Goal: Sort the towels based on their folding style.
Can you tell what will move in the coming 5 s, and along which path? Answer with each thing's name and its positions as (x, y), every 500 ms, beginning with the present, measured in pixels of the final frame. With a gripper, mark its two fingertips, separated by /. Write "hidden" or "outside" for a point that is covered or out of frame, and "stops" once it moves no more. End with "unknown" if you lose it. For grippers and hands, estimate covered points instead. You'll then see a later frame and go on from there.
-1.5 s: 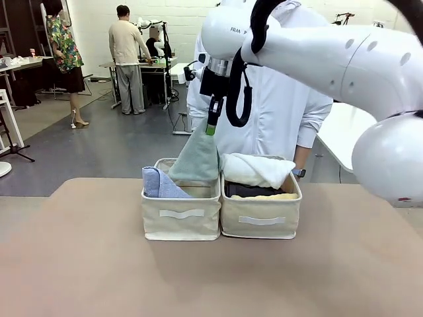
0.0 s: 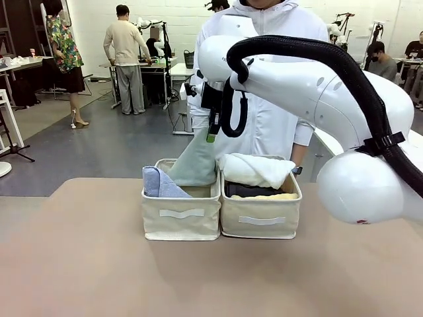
green towel: (195, 164) (194, 166) (194, 168) (193, 168) (193, 170) (193, 174) (193, 177) stops
robot's right gripper: (210, 139)/(210, 140) (210, 143)/(210, 145) (210, 144)/(210, 146) (210, 144)/(210, 146) (207, 148)/(207, 149) (207, 153)/(207, 154) (208, 166)/(208, 167) (208, 168)/(209, 173) (207, 163)/(208, 174) (206, 161)/(208, 173) (207, 152)/(208, 164)

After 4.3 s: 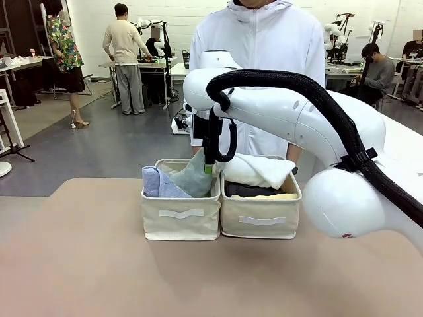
robot's right gripper: (206, 161)/(207, 173) (206, 157)/(208, 170) (209, 137)/(210, 150) (219, 119)/(219, 133) (236, 114)/(233, 127) (256, 135)/(251, 145) (301, 166)/(290, 181) (324, 192)/(314, 213) (319, 186)/(310, 205) (364, 135)/(383, 160) outside

